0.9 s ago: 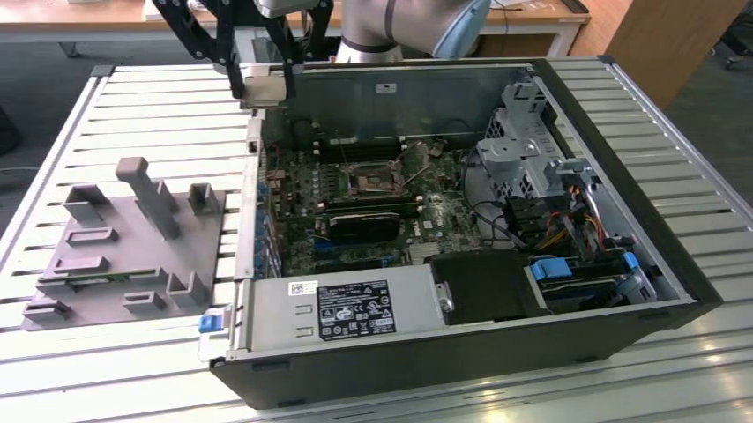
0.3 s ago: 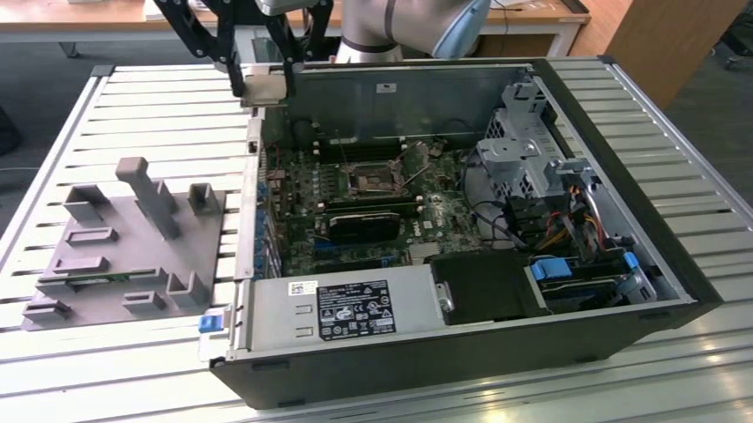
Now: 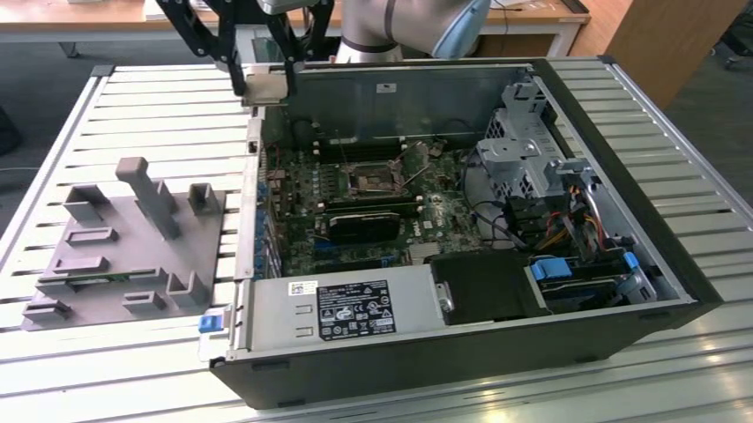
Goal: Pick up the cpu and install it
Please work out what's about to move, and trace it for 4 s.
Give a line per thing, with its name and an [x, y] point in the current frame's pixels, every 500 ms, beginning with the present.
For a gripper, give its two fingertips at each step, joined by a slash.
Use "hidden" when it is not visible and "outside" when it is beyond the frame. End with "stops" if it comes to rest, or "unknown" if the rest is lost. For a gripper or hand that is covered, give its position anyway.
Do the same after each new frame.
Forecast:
silver CPU chip: [265, 89] [269, 88] [275, 86] [282, 85] [290, 83] [299, 81] [309, 77] [319, 74] [325, 72]
gripper: [292, 110]/[248, 111] [296, 108]/[252, 109] [302, 107]/[258, 108] [307, 106]/[264, 107] [316, 105]/[273, 105] [324, 102]/[281, 103] [330, 96]/[289, 96] [341, 92]/[300, 92] [351, 89]/[311, 89]

